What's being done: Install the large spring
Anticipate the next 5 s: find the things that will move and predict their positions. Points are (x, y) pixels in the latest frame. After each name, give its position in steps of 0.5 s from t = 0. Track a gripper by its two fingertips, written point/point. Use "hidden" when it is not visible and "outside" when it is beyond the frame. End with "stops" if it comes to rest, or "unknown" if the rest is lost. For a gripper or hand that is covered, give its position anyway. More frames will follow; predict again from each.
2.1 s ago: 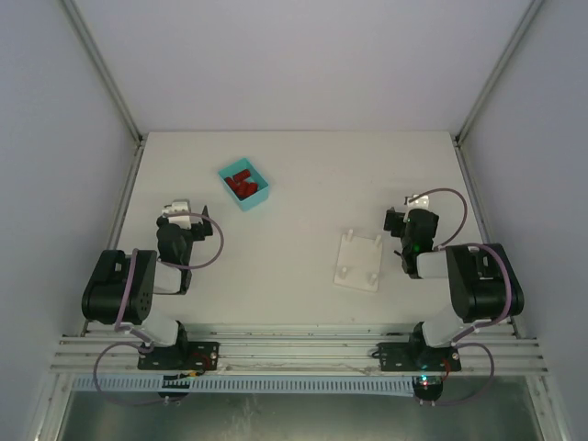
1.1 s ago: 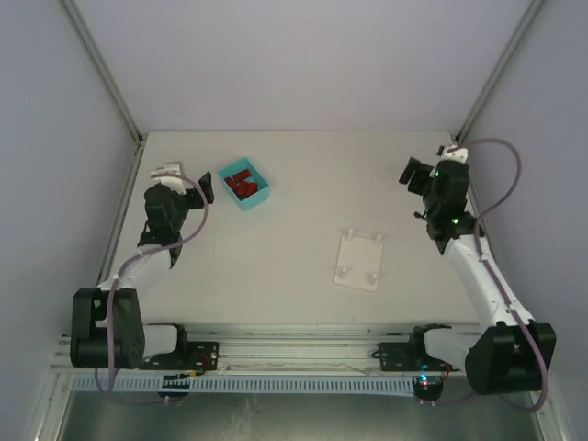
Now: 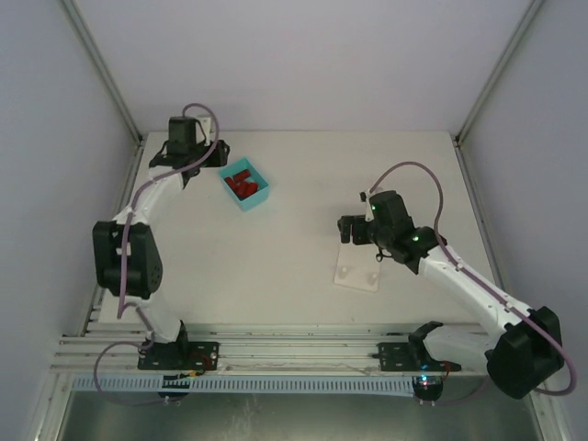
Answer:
large red spring: (242, 189) (242, 189) (242, 189) (242, 189) (241, 188) (240, 187) (240, 186) hidden (284, 205) (298, 239) (299, 242)
robot's left gripper: (212, 150)/(229, 149) (233, 160)/(244, 165) (236, 171)/(245, 177) (236, 173)/(244, 179) (239, 176)/(248, 183) (241, 176)/(247, 181) (237, 166)/(244, 171) (242, 162)/(251, 166) (285, 213)/(292, 220) (296, 235)/(302, 244) (297, 235)/(303, 245)
robot's right gripper: (338, 224)/(371, 221) (343, 223)/(376, 220) (345, 219)/(378, 217) (349, 217)/(383, 216) (350, 216)/(385, 215) (351, 216)/(385, 215) (352, 216)/(387, 215) (351, 218)/(385, 217) (327, 208)/(355, 206) (293, 236)/(310, 231) (291, 247)/(306, 242)

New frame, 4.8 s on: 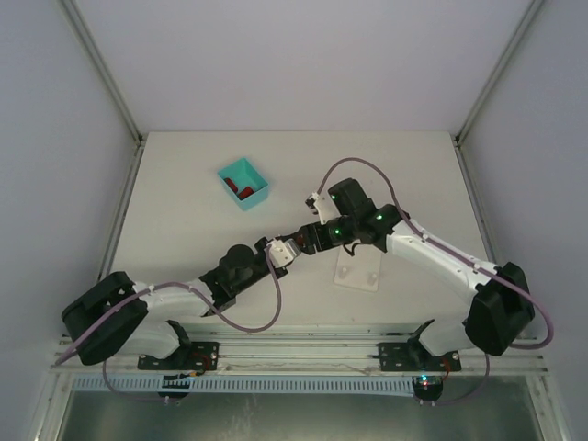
large red spring: (298, 242) (300, 243) (304, 242) (343, 225) hidden hidden hidden hidden (374, 240) stops
robot's left gripper: (297, 235)/(303, 244) (297, 235)/(303, 244) (294, 231)/(304, 245) (279, 219)/(304, 245) (257, 209)/(290, 224) (250, 210)/(284, 220) (251, 209)/(285, 220) (251, 209)/(285, 220) (252, 210)/(285, 220) (251, 198)/(285, 206) (232, 164)/(250, 164)
robot's right gripper: (290, 245)/(307, 240) (292, 245)/(300, 243) (296, 242)/(304, 240) (341, 227)/(352, 226) (385, 229)/(397, 230) (377, 231)/(388, 232) (376, 232)/(388, 233) (373, 236)/(385, 237) (368, 238)/(382, 239) (363, 219)/(391, 223) (343, 215)/(376, 217)

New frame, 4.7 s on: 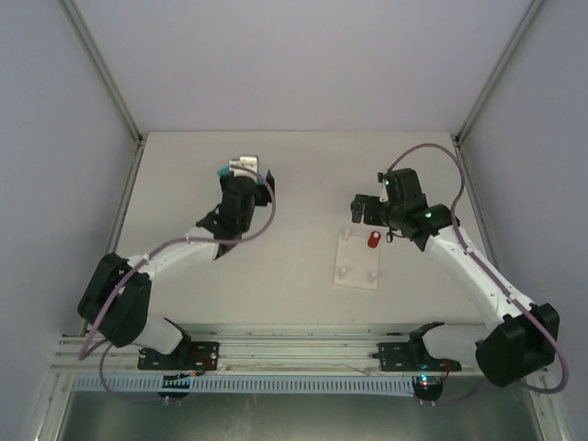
robot's left gripper: (237, 171)/(268, 173) (231, 162)/(245, 162) (217, 169)/(229, 167) (235, 160)/(246, 161) (234, 157)/(246, 158) (238, 163)/(248, 163) (225, 163)/(235, 165) (241, 166)/(251, 170) (237, 177)/(248, 181) (237, 184)/(247, 188) (238, 184)/(246, 187)
robot's right gripper: (352, 206)/(385, 210) (347, 212)/(381, 214) (348, 209)/(382, 211) (348, 212)/(382, 212) (345, 212)/(378, 216) (356, 203)/(391, 212) (349, 217)/(383, 224) (351, 208)/(386, 212) (351, 208)/(386, 211) (349, 211)/(384, 213) (347, 211)/(382, 213)

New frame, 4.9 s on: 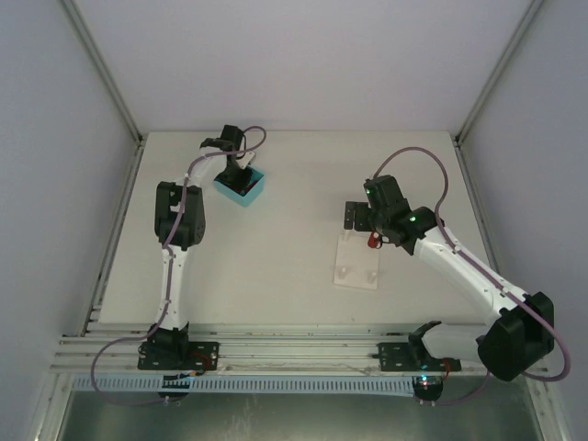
robot's left gripper: (238, 185)/(245, 188) (237, 164)/(246, 167) (261, 162)/(270, 168) (305, 220)/(310, 230) (314, 227)/(319, 238) (316, 229)/(321, 240) (316, 230)/(320, 240) (315, 229)/(320, 239) (317, 224)/(323, 235) (309, 204)/(318, 210) (313, 202)/(320, 208)
robot's right gripper: (347, 212)/(382, 213) (346, 209)/(381, 211) (343, 215)/(377, 218) (337, 223)/(357, 223) (312, 234)/(329, 232) (307, 239)/(321, 236) (308, 239)/(315, 238) (308, 238)/(318, 237) (313, 235)/(331, 232) (320, 244)/(334, 234) (299, 233)/(315, 218)

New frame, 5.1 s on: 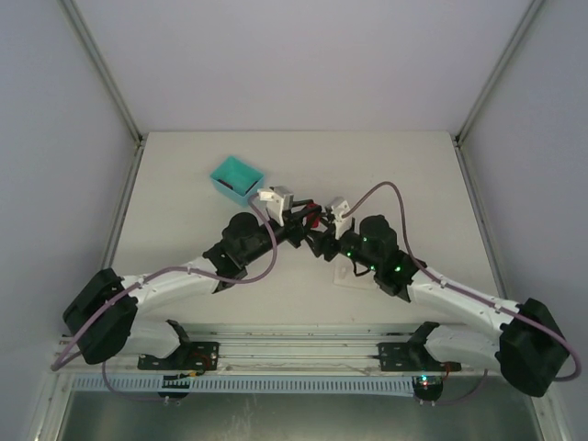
large red spring: (312, 215) (314, 220) (313, 221) (310, 220) (308, 204) (328, 220) (350, 220) (351, 223) (351, 225) hidden hidden
robot's left gripper: (313, 203)/(320, 208) (312, 207)/(320, 211) (310, 215)/(320, 221) (313, 219)/(320, 224) (308, 199)/(316, 206) (330, 226)/(336, 233) (350, 215)/(356, 223) (351, 218)/(357, 226) (352, 221)/(358, 229) (351, 220)/(357, 228) (346, 226)/(352, 234)
robot's right gripper: (298, 231)/(314, 216) (302, 226)/(310, 217) (304, 233)/(311, 223) (303, 232)/(310, 222) (329, 243)/(360, 230) (391, 215)/(425, 227) (392, 215)/(426, 226) (391, 217)/(425, 228) stops

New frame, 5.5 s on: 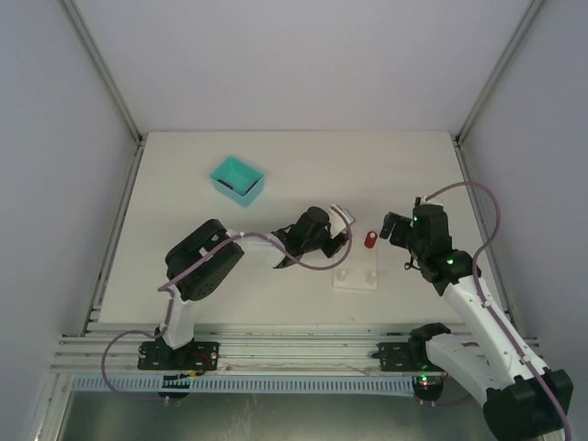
robot's left gripper: (343, 226)/(351, 237) (296, 170)/(328, 185) (238, 159)/(257, 155) (220, 172)/(232, 166) (222, 193)/(234, 187) (226, 190)/(227, 190) (220, 183)/(230, 180) (235, 169)/(244, 165) (242, 181)/(251, 177) (242, 182)/(252, 178) (239, 180)/(247, 177)
robot's right gripper: (387, 217)/(420, 228) (375, 214)/(407, 222) (360, 218)/(391, 224) (358, 207)/(391, 211) (356, 203)/(390, 207) (360, 207)/(395, 213) (361, 210)/(396, 216) (361, 211)/(396, 216) (367, 209)/(403, 213) stops

